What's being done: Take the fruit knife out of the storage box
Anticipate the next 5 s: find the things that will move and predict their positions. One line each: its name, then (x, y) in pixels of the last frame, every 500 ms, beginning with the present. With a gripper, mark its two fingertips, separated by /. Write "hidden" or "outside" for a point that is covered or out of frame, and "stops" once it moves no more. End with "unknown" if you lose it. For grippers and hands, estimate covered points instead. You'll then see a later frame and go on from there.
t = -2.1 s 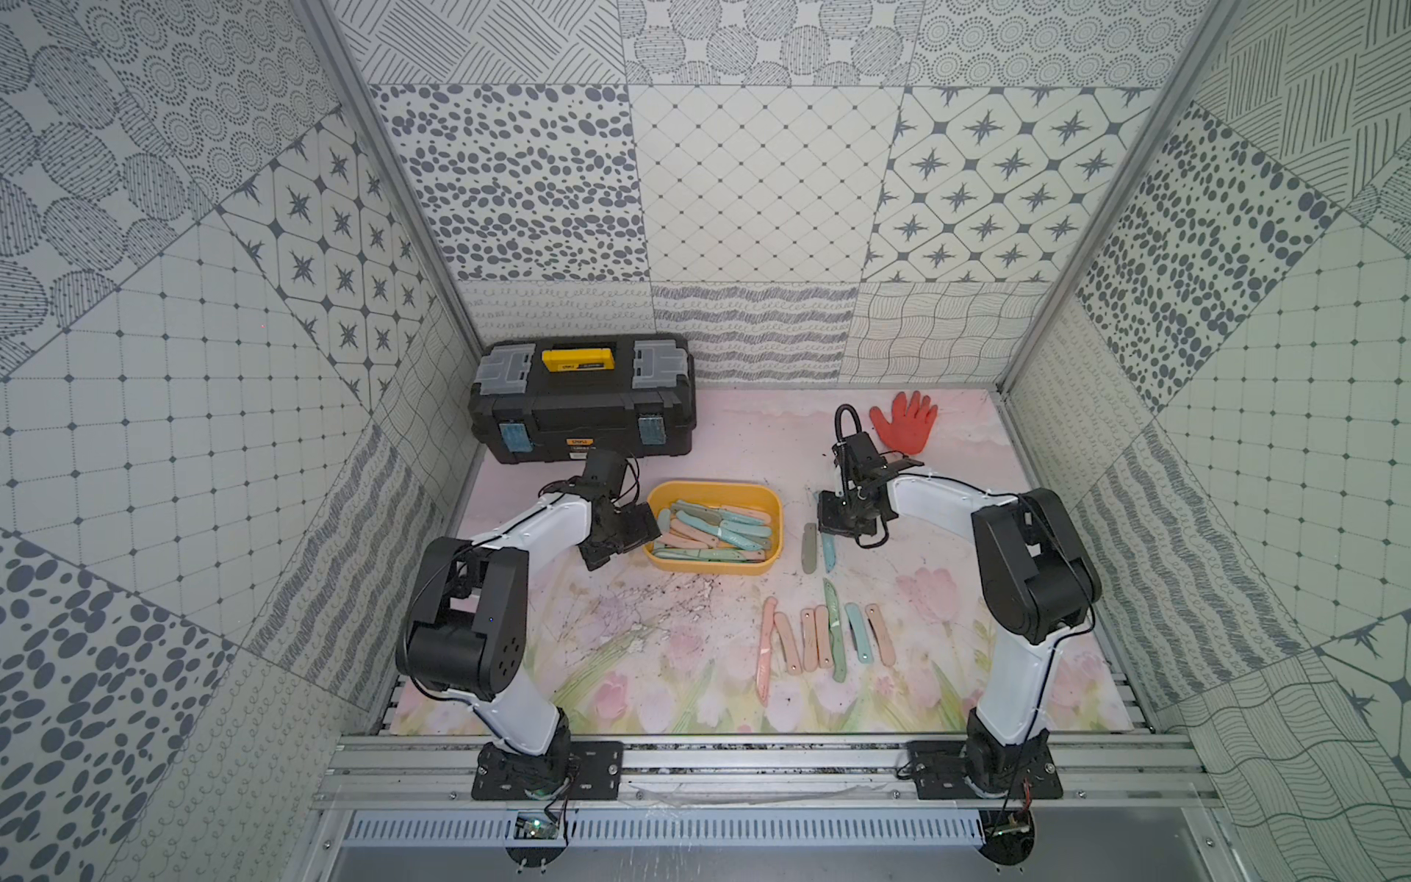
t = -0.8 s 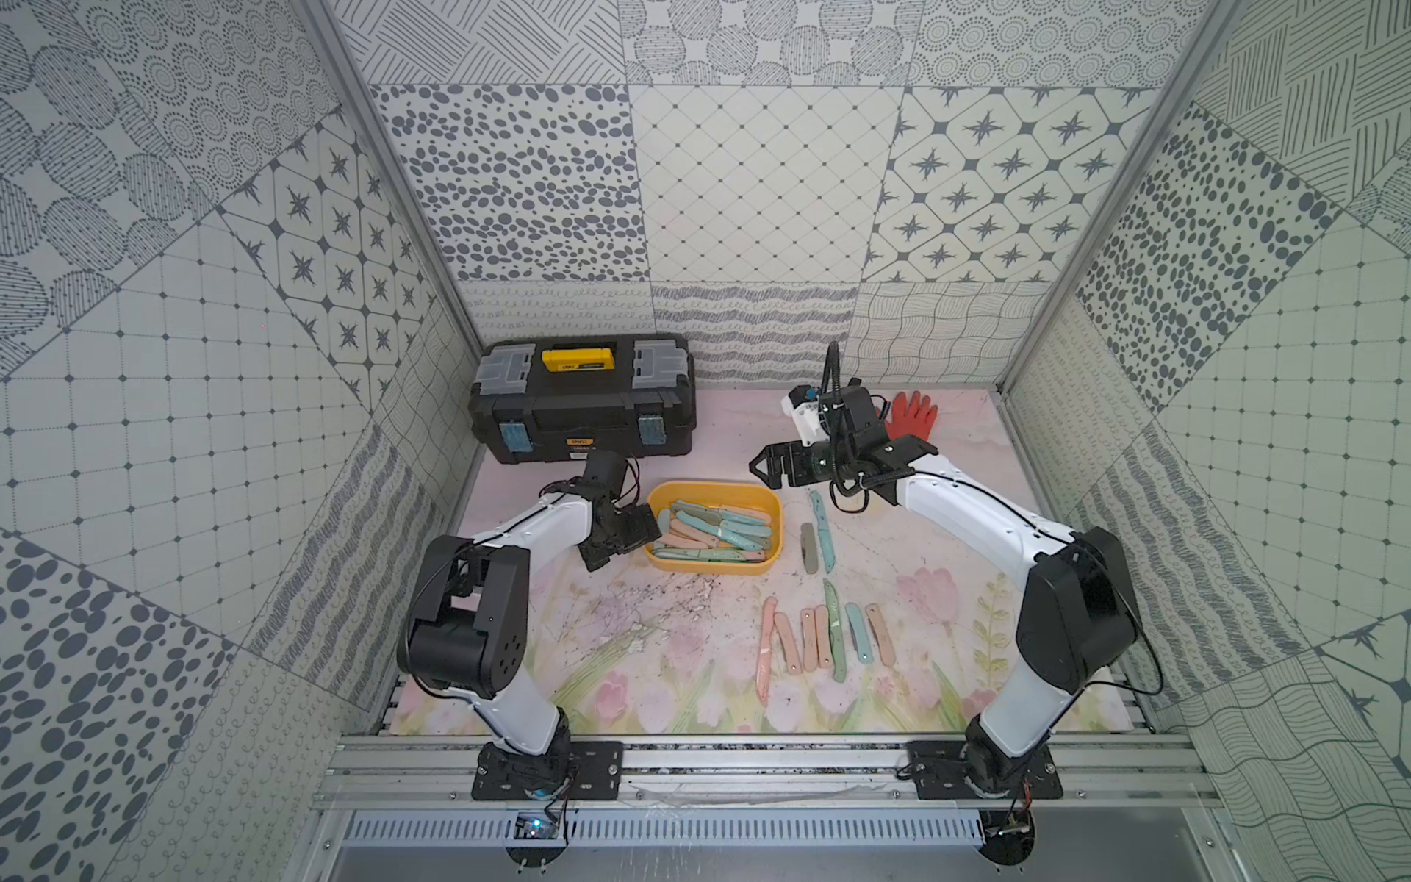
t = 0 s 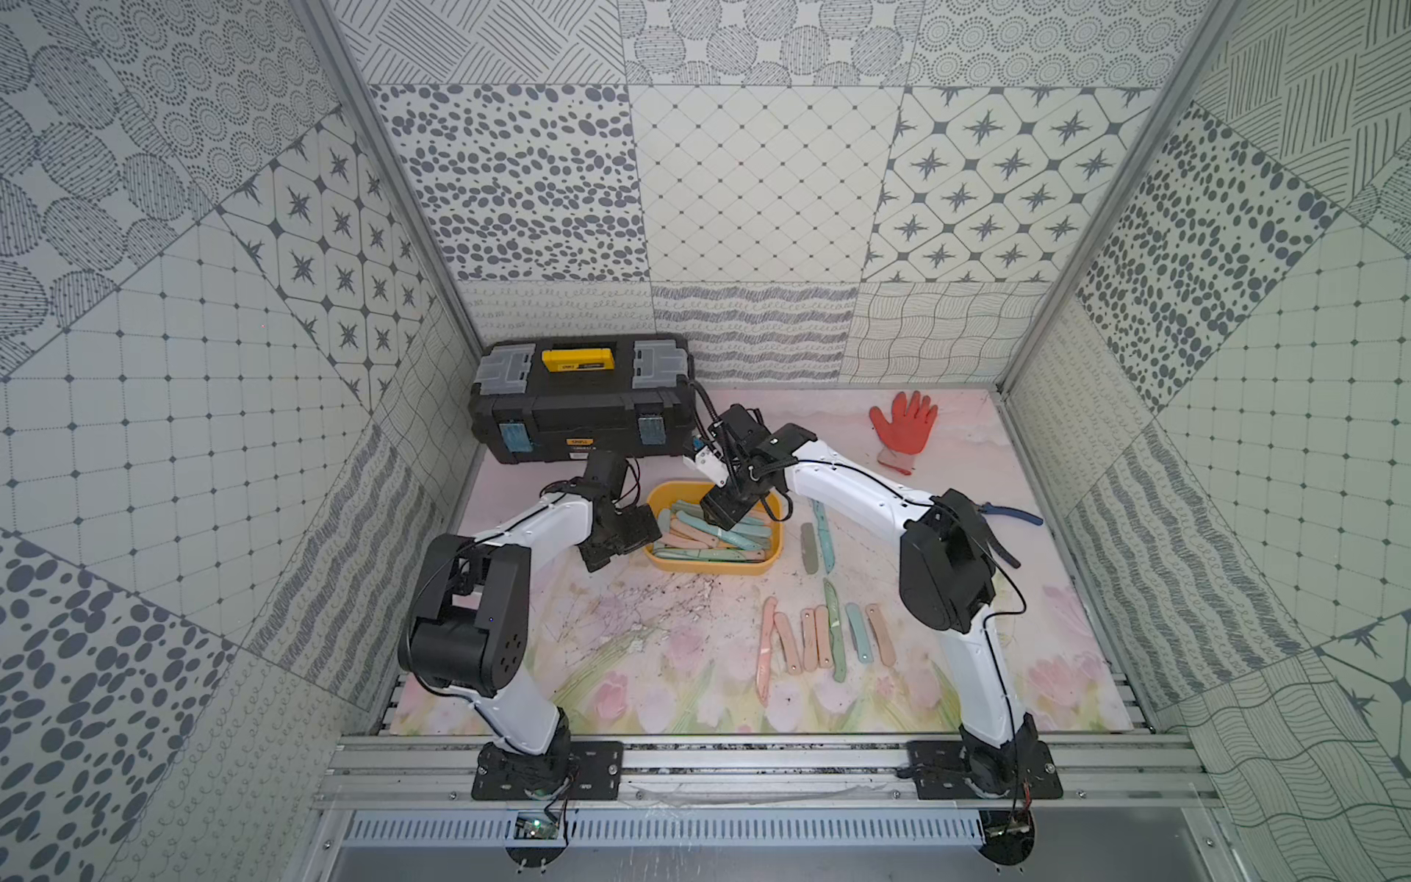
olive folded fruit knife: (699, 512) (699, 512) (699, 512) (699, 512) (698, 512) (695, 512) (697, 497) (715, 491) (773, 495) (828, 514) (832, 526)
robot's right gripper: (707, 520)/(728, 498) (707, 528)/(724, 509) (698, 518)/(712, 502) (697, 522)/(709, 508) (698, 517)/(705, 509) (697, 516)/(700, 513) (699, 509)/(701, 506) (706, 506)/(709, 504) (779, 492)/(781, 492) (837, 524)/(839, 525) (841, 544)/(843, 546)

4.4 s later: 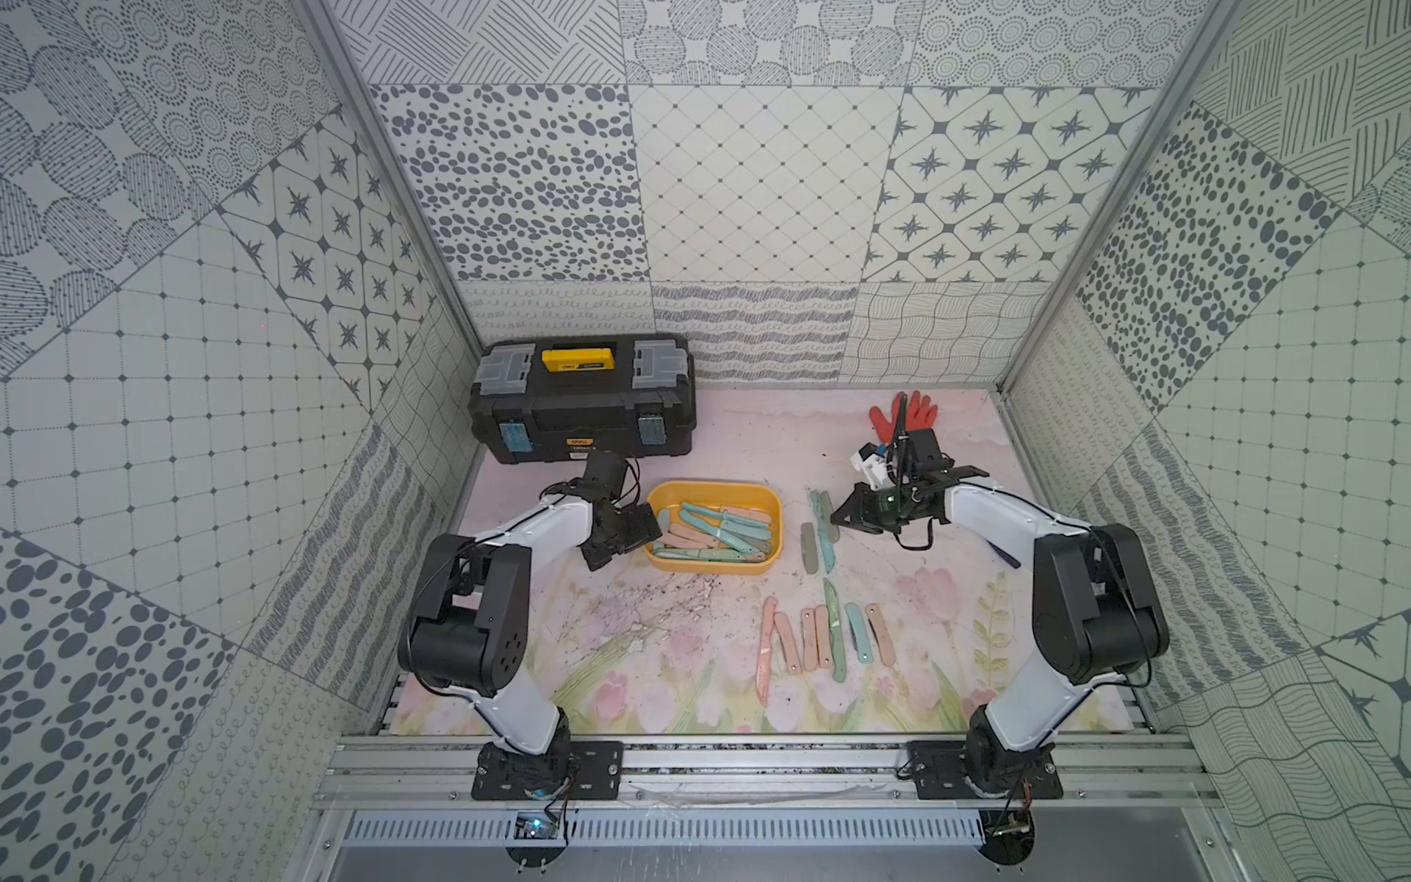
olive folded fruit knife: (827, 512) (831, 523) (835, 535) stops
robot's right gripper: (831, 519)/(833, 520) (840, 538)/(843, 539) (840, 547)/(844, 549) (842, 548)/(849, 551) (840, 498)/(857, 504) (742, 484)/(760, 476) (724, 502)/(741, 492) (726, 522)/(741, 510) stops

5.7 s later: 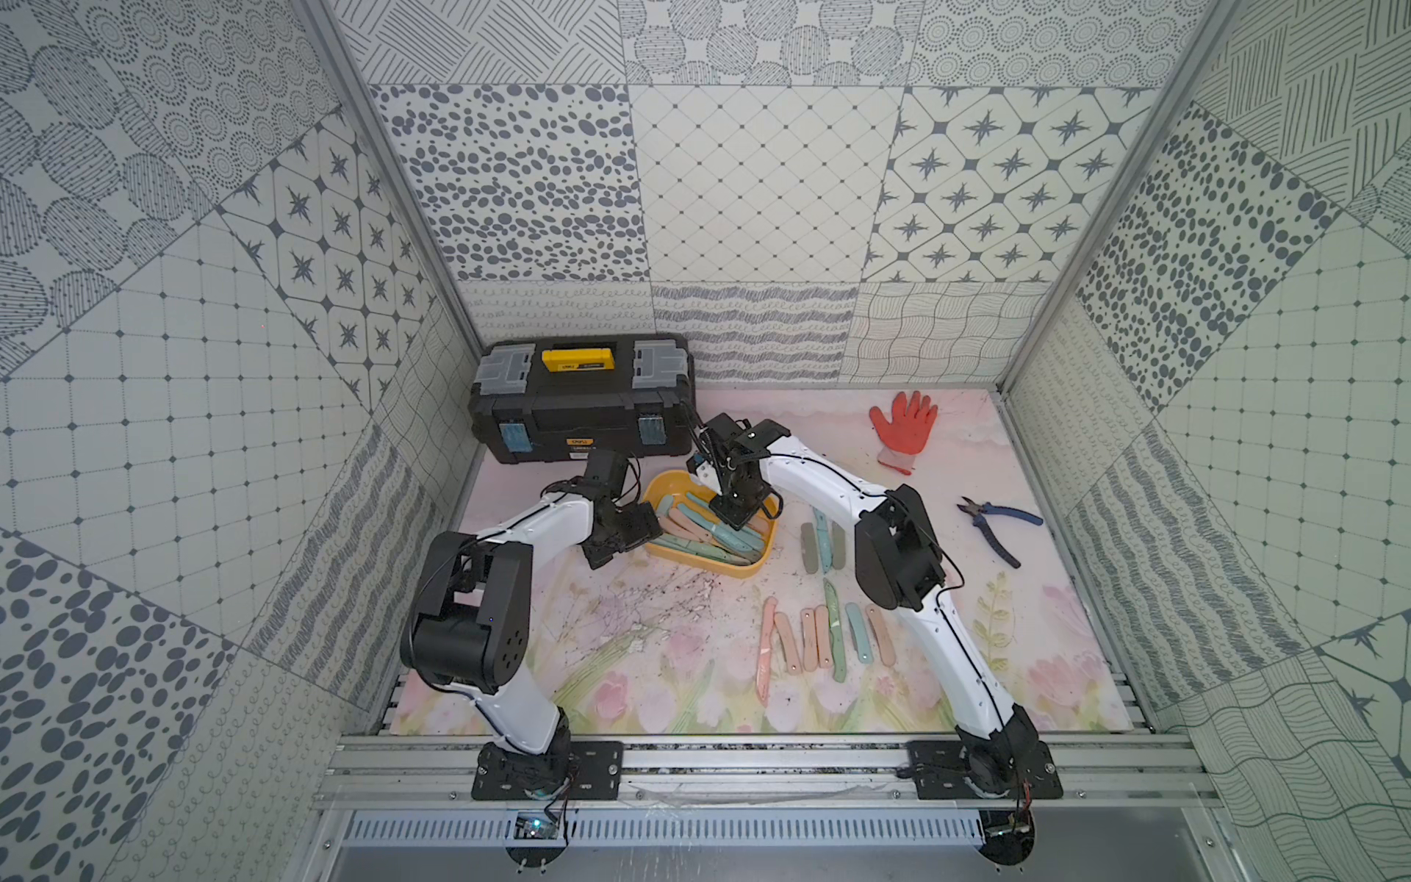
long teal fruit knife: (723, 518) (718, 503) (717, 486) (749, 480) (819, 484) (857, 506) (859, 528) stops
robot's right gripper: (729, 524)/(732, 521) (722, 509)/(724, 507) (719, 502)/(720, 500) (747, 476)/(749, 476) (822, 485)/(823, 485) (862, 522)/(863, 523) (860, 543)/(861, 544) (855, 545)/(856, 546) (849, 545)/(860, 552) (839, 497)/(855, 502) (752, 481)/(769, 475)

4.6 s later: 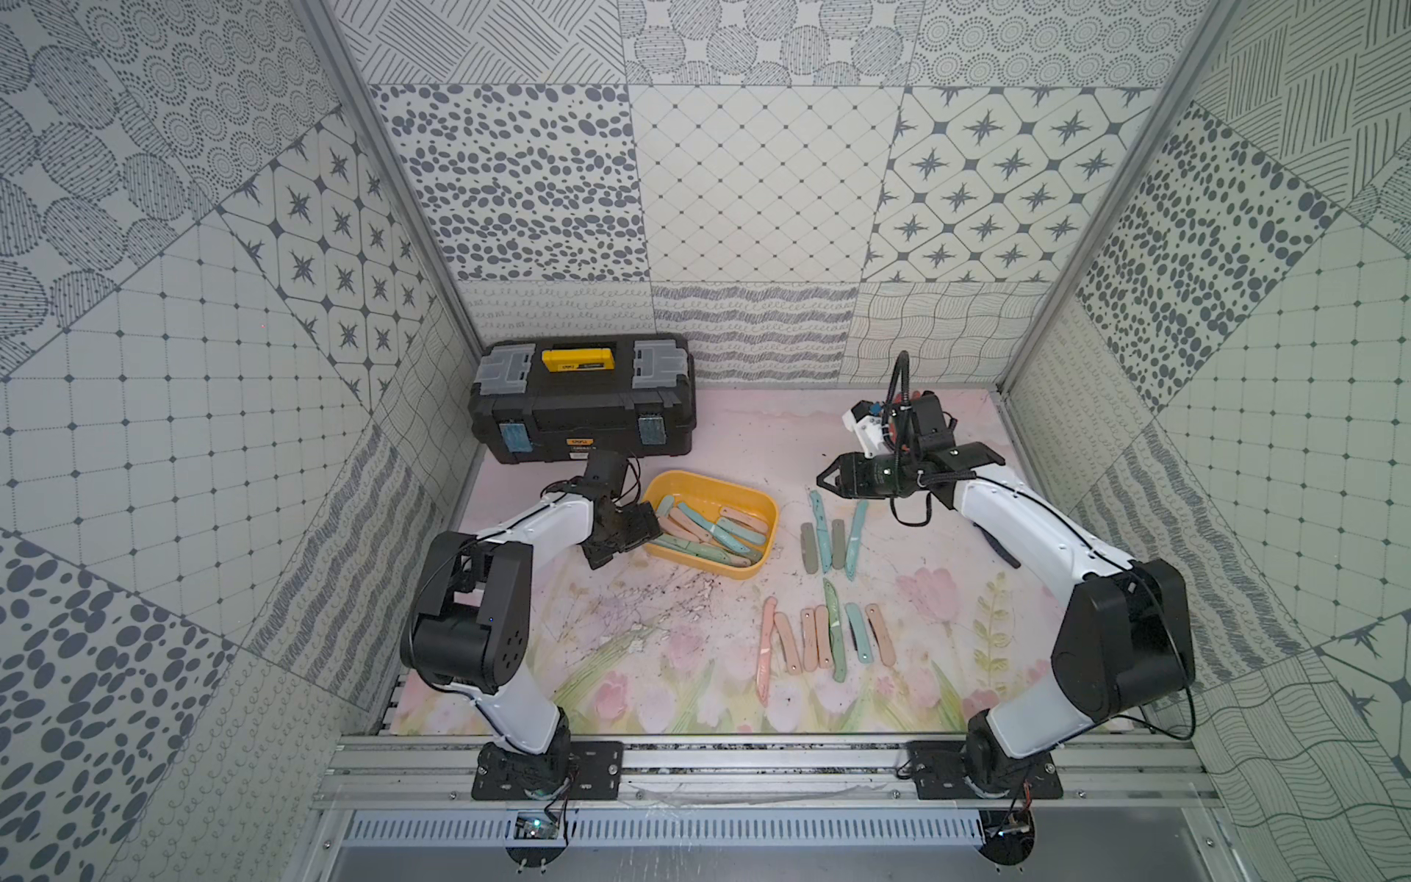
long teal fruit knife: (717, 531) (717, 531) (716, 531) (714, 532) (712, 534) (710, 534) (710, 532) (722, 520) (739, 504) (755, 488) (841, 509)
robot's right gripper: (819, 483)/(836, 484) (740, 489)/(756, 481) (720, 528)/(735, 516) (711, 539)/(725, 525) (706, 546)/(719, 532) (705, 540)/(712, 532) (705, 540)/(710, 534) (704, 532)/(710, 526) (703, 504)/(709, 498) (743, 495)/(751, 491) (841, 515)/(850, 515)

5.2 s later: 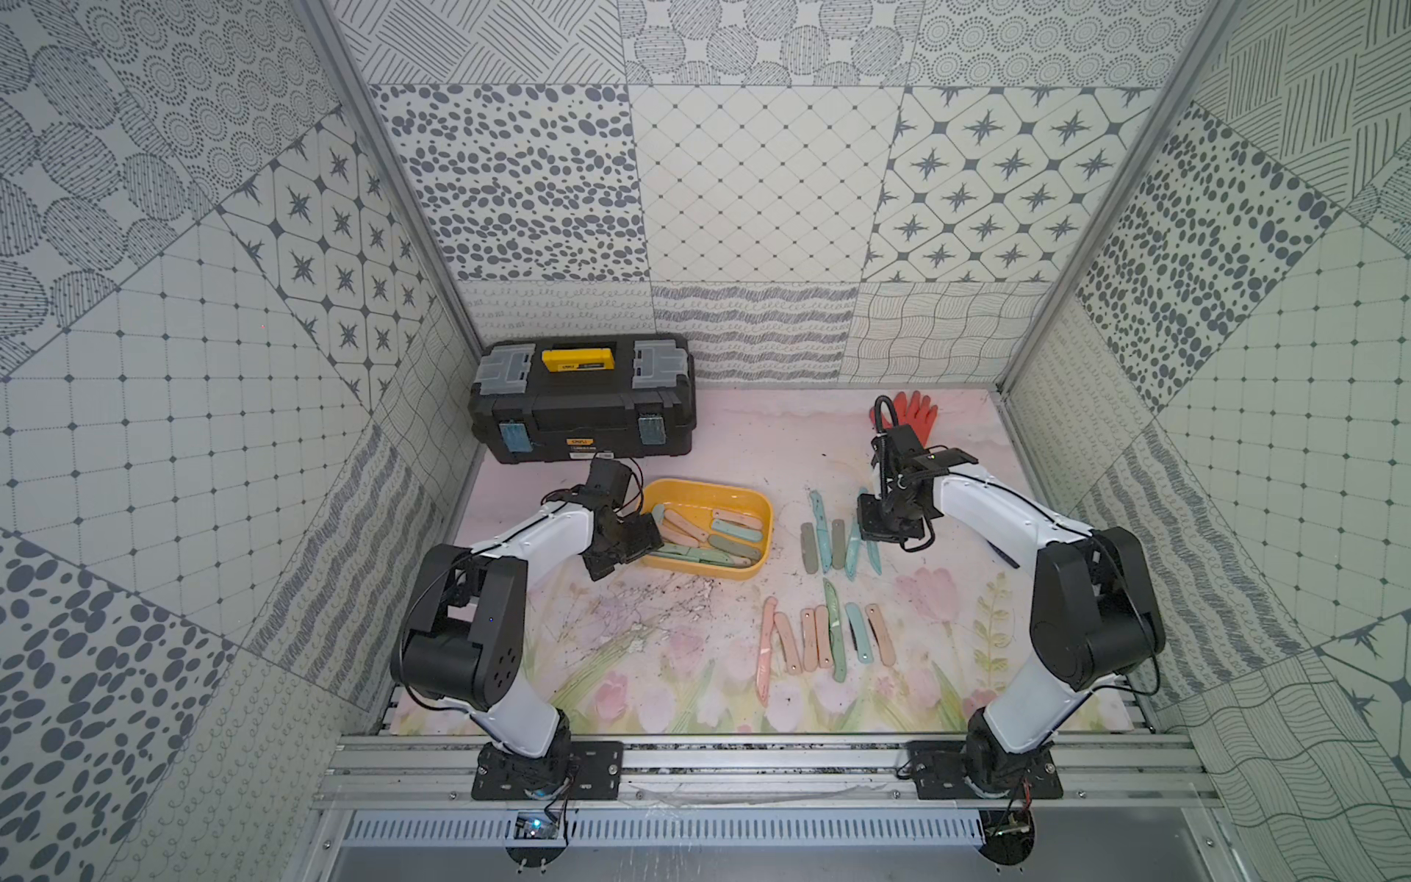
robot's right gripper: (862, 536)/(871, 537) (877, 554)/(886, 555) (874, 553)/(884, 554) (865, 543)/(874, 544) (864, 543)/(879, 543) (867, 532)/(883, 532) (782, 470)/(801, 464) (706, 495)/(722, 480) (714, 533)/(728, 518) (722, 542)/(735, 528) (724, 540)/(738, 523)

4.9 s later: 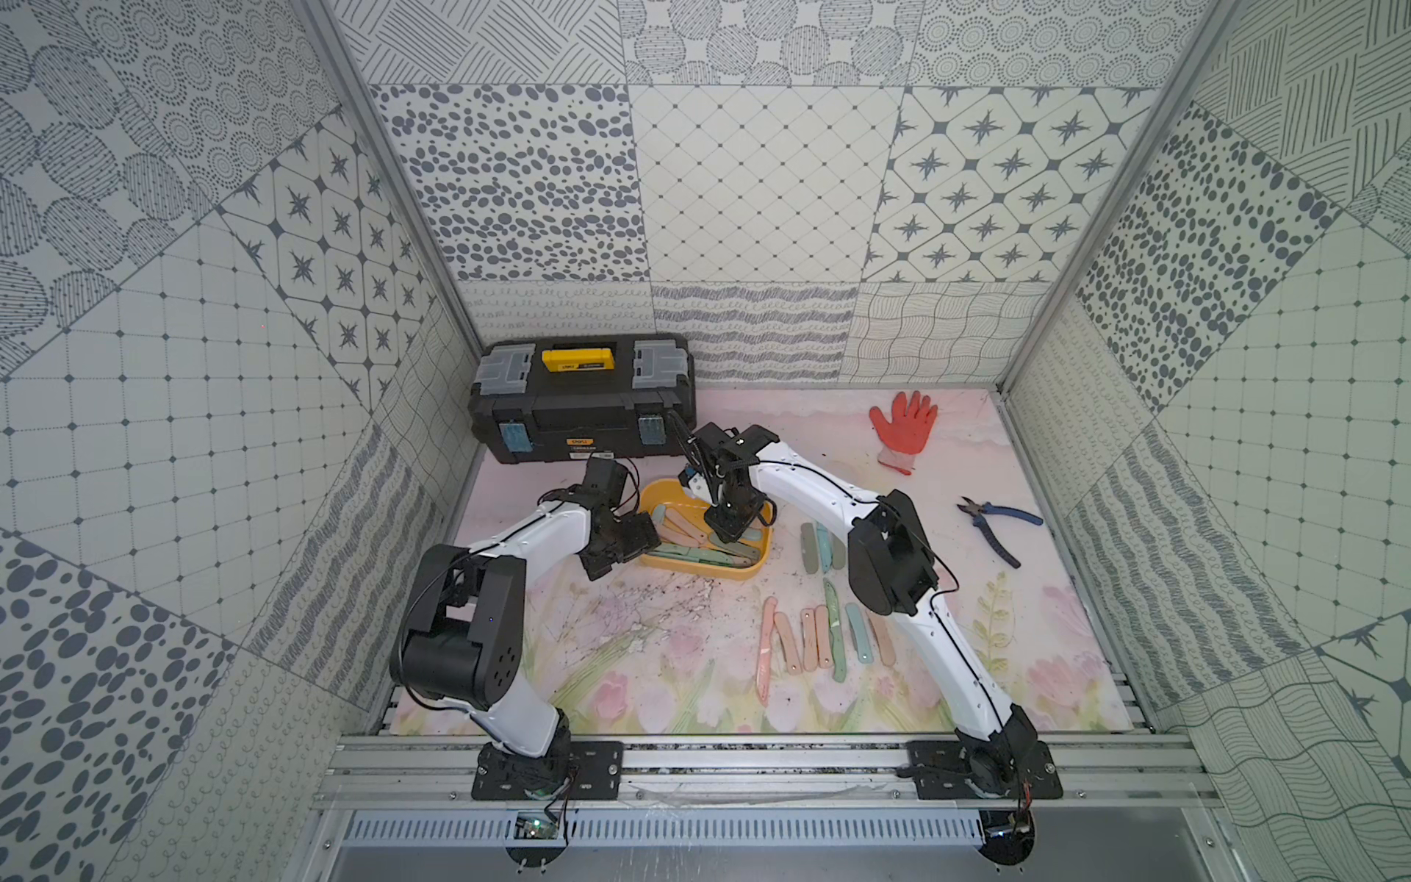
robot's right gripper: (725, 539)/(738, 523) (725, 541)/(736, 522) (722, 538)/(727, 530) (724, 533)/(730, 523) (727, 541)/(737, 527) (724, 547)/(735, 531) (724, 542)/(731, 532) (710, 526)/(717, 519) (693, 517)/(706, 505) (708, 544)/(720, 531) (708, 548)/(717, 538)

